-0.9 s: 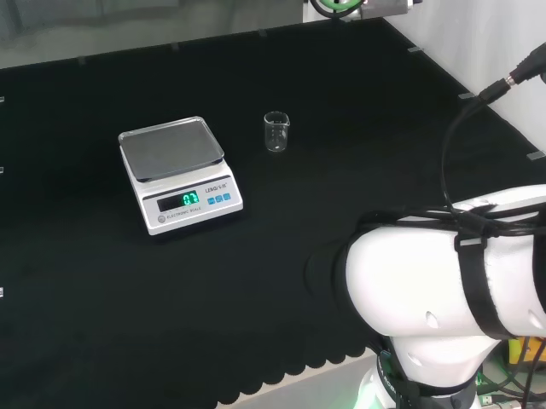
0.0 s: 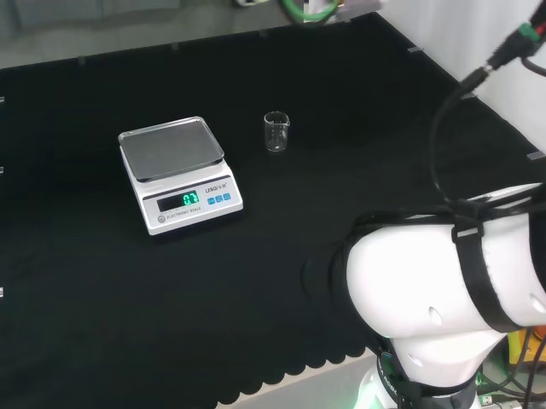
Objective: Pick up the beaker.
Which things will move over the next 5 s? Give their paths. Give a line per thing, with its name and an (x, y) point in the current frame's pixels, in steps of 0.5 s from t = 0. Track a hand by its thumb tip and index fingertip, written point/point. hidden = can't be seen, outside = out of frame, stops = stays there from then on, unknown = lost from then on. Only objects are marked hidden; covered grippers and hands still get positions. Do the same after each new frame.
white and black robot hand: outside (259, 41)/(162, 32) (295, 39)/(208, 22) (339, 36)/(266, 9) (332, 36)/(261, 11) (329, 40)/(261, 17) (319, 57)/(255, 37) (303, 76)/(245, 60) (293, 91)/(240, 79) (289, 106)/(240, 96) (291, 117)/(246, 111)

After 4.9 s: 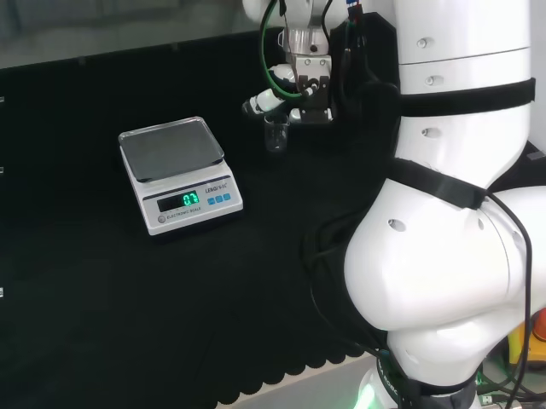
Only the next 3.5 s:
small glass beaker: (276, 131) (276, 131) (276, 131) (276, 132) (276, 133) (274, 131) (275, 113) (273, 88)
white and black robot hand: (290, 116)/(245, 109) (294, 123)/(251, 118) (297, 130)/(255, 126) (292, 130)/(256, 129) (287, 131)/(257, 132) (283, 130)/(258, 133) (284, 114)/(258, 115) (283, 85)/(255, 88)

